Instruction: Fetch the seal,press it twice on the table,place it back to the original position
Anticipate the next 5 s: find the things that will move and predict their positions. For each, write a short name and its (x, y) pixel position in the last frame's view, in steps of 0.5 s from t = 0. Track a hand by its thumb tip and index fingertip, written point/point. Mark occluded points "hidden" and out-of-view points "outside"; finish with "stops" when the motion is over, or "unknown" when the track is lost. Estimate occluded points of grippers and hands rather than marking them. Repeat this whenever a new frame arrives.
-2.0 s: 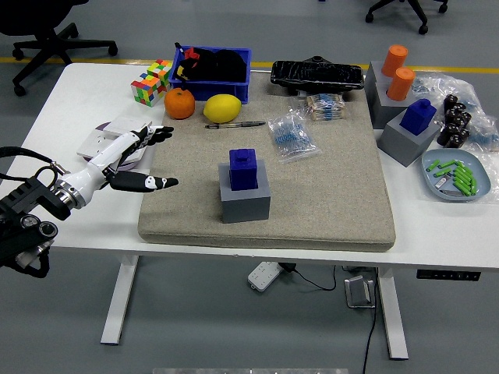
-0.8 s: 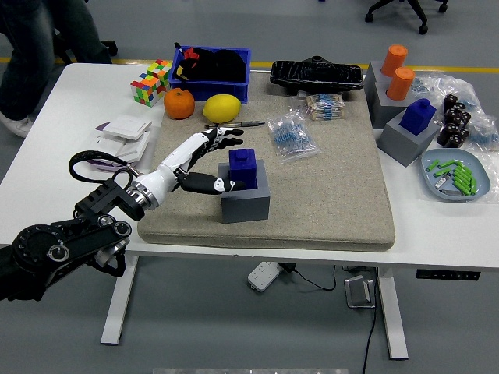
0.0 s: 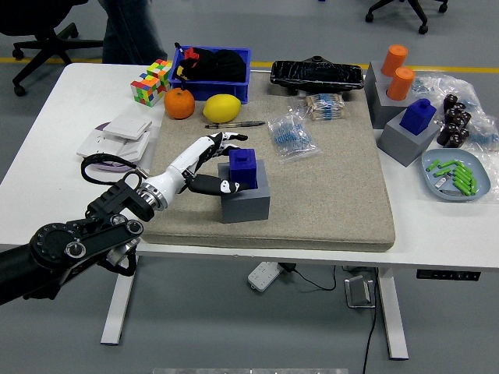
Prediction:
blue square seal: (243, 170) (243, 171) (243, 160) (219, 145) (179, 156) (172, 174) (170, 173) (181, 162) (224, 147) (252, 170) (242, 168)
left robot hand: (249, 186)/(247, 138) (248, 183)/(249, 147) (249, 170)/(246, 136) (225, 155)/(219, 122) (186, 165)/(177, 136) (179, 181)/(172, 155) (177, 181)/(169, 154) (188, 171)/(180, 142) (229, 159)/(224, 125) (256, 181)/(256, 147) (246, 180)/(244, 146)

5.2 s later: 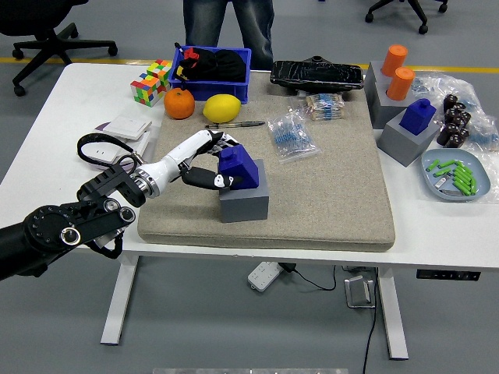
left robot hand: (242, 179)/(239, 146) (243, 178)/(242, 144) (250, 188)/(249, 151) (249, 177)/(250, 141) (245, 182)/(246, 147) (245, 184)/(248, 147) (243, 185)/(246, 148) (242, 184)/(246, 147) (240, 183)/(245, 145) (238, 188)/(245, 151) (241, 189)/(249, 151)

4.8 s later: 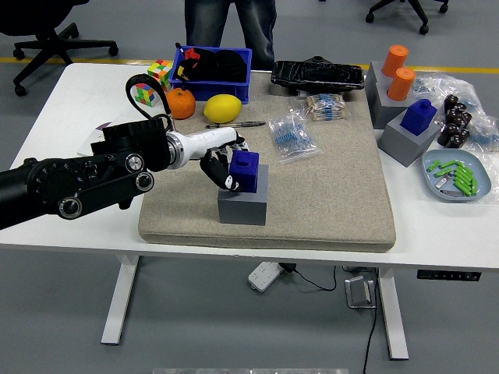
left robot hand: (241, 189)/(249, 152) (242, 189)/(251, 151) (242, 192)/(249, 153) (249, 187)/(259, 142) (251, 148)/(248, 94) (189, 85)/(168, 37) (104, 71)/(72, 33) (76, 84)/(40, 49) (66, 102)/(29, 70) (70, 117)/(40, 88) (69, 123)/(38, 97)

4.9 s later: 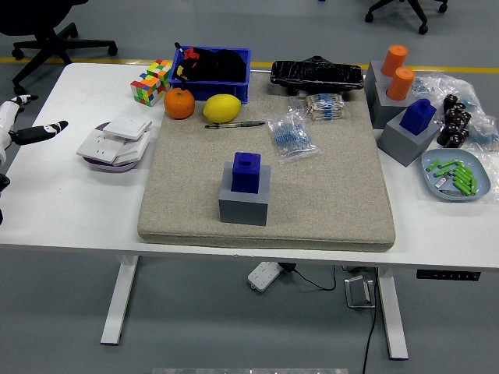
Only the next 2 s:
left robot hand: (68, 123)/(37, 97) (72, 121)/(42, 96) (76, 120)/(47, 96) (80, 120)/(52, 98) (80, 120)/(52, 98)

